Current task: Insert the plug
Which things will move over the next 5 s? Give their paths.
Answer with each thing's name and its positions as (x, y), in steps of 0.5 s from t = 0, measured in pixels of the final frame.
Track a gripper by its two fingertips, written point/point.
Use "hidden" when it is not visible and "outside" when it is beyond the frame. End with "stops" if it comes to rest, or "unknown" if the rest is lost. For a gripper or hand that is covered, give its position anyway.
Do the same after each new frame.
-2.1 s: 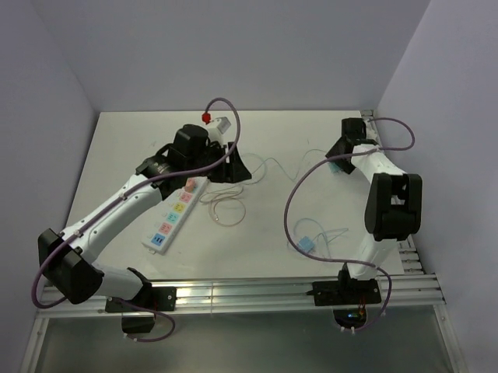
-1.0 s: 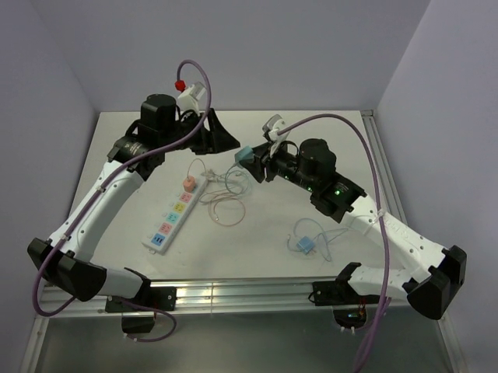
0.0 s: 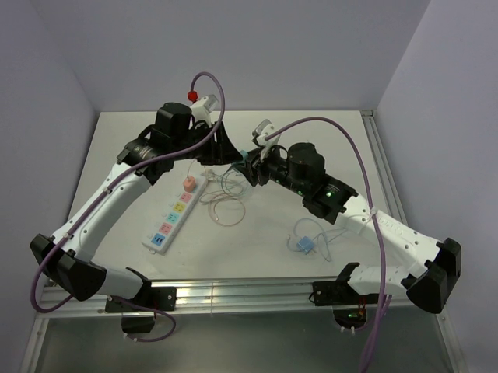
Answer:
teal charger plug: (242, 160) (239, 163) (232, 163) (233, 170) (234, 175) (234, 177) (233, 174) (231, 166) (226, 161) (184, 140) (45, 90)
robot's left gripper: (232, 157)/(242, 157) (239, 163)/(241, 164) (233, 164)/(237, 164) (230, 167)/(233, 168) (232, 173)/(233, 175) (233, 174)/(234, 175) (226, 172)/(231, 177) (224, 167)/(229, 170) (227, 166)/(228, 167) (189, 148)/(194, 148) (46, 98)/(54, 95)
robot's right gripper: (236, 164)/(246, 153) (234, 169)/(244, 158) (232, 171)/(251, 153) (247, 170)/(256, 160) (243, 183)/(245, 173) (237, 180)/(237, 174) (234, 177)/(235, 174) (234, 169)/(235, 167) (231, 168)/(233, 165) (242, 168)/(258, 165) (246, 185)/(262, 182)

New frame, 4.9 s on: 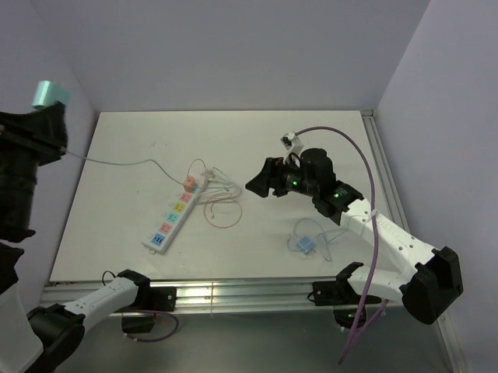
teal charger plug: (51, 98) (1, 23) (14, 51) (133, 139) (155, 164) (174, 186) (180, 192) stops
robot's left gripper: (55, 103)/(63, 100) outside (16, 60)/(27, 56) (130, 146)/(138, 145) (169, 188)/(175, 187) (176, 197)/(182, 197) (178, 192)/(184, 193) (179, 188)/(185, 190) (176, 197)/(182, 200) (177, 190)/(182, 193) (178, 191)/(183, 194)
robot's right gripper: (246, 185)/(262, 182) (250, 192)/(265, 189) (241, 192)/(255, 191) (230, 194)/(243, 194) (232, 196)/(246, 195) (239, 196)/(253, 195) (242, 198)/(256, 197) (244, 200)/(258, 198) stops

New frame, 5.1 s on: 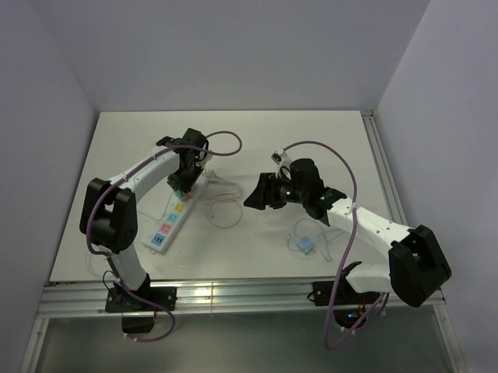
robot's left gripper: (179, 192)/(184, 195) (179, 192)/(184, 195) (179, 192)/(184, 195) (179, 193)/(184, 196) (179, 196)/(184, 198) (180, 196)/(185, 199) (177, 192)/(183, 195) (177, 192)/(182, 195) (176, 191)/(181, 194) (176, 188)/(182, 191) (165, 180)/(190, 187)

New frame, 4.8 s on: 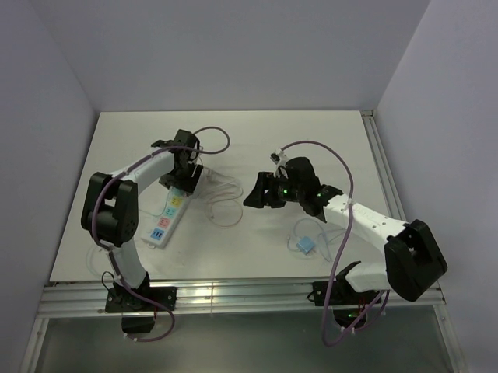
blue charger plug: (306, 245) (306, 245) (306, 245) (296, 231) (285, 216) (259, 186) (248, 176) (247, 179) hidden hidden (243, 180)
robot's left gripper: (171, 189)/(189, 195) (164, 148)/(193, 151) (193, 155)/(216, 155) (196, 159)/(217, 157) (206, 165)/(216, 165) (226, 171)/(242, 178) (233, 179)/(257, 188) (233, 172)/(254, 180) (237, 173)/(255, 181) (241, 178)/(256, 184) (244, 179)/(250, 181)
robot's right gripper: (244, 202)/(258, 202) (268, 205)/(287, 207) (287, 220)/(305, 224) (290, 221)/(301, 224) (287, 206)/(287, 206) (262, 164)/(262, 164) (252, 158)/(252, 158) (252, 155)/(252, 155) (250, 156)/(250, 156) stops

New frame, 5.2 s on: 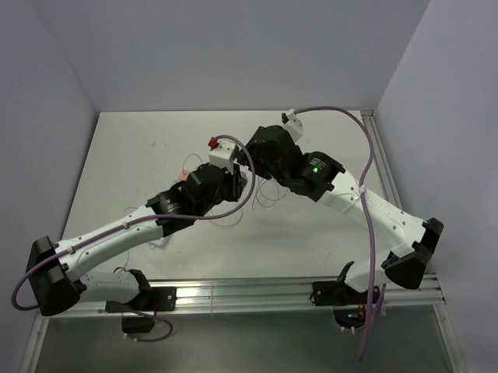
blue charger plug: (243, 180) (207, 161) hidden (132, 187) hidden hidden (135, 173) (148, 184) (161, 194) (166, 195) (169, 193)
robot's left gripper: (237, 177)/(244, 179) (166, 138)/(173, 137) (114, 151)/(120, 148) (121, 182)/(128, 179) (106, 167)/(113, 163) (114, 165)/(120, 160) (125, 169)/(131, 166) (145, 178)/(151, 175) (159, 190)/(165, 188) (159, 192)/(165, 190) (163, 186)/(169, 185)
robot's right gripper: (238, 154)/(251, 161) (232, 162)/(252, 166) (220, 183)/(235, 183) (178, 206)/(192, 200) (158, 206)/(174, 203) (158, 201)/(169, 199) (163, 199)/(163, 199) (168, 194)/(168, 194) (165, 193)/(165, 193) (164, 195)/(169, 196) (178, 196)/(189, 198)

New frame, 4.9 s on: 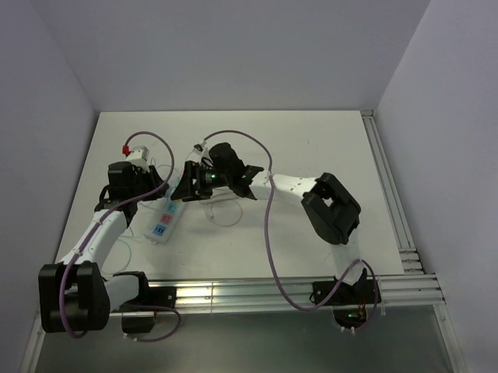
robot's left gripper: (161, 186)/(167, 186) (171, 190)/(177, 190) (169, 188)/(175, 189) (170, 188)/(175, 188) (169, 188)/(174, 188) stops
robot's right gripper: (172, 197)/(183, 199) (208, 184)/(218, 187) (212, 188)/(221, 191) stops

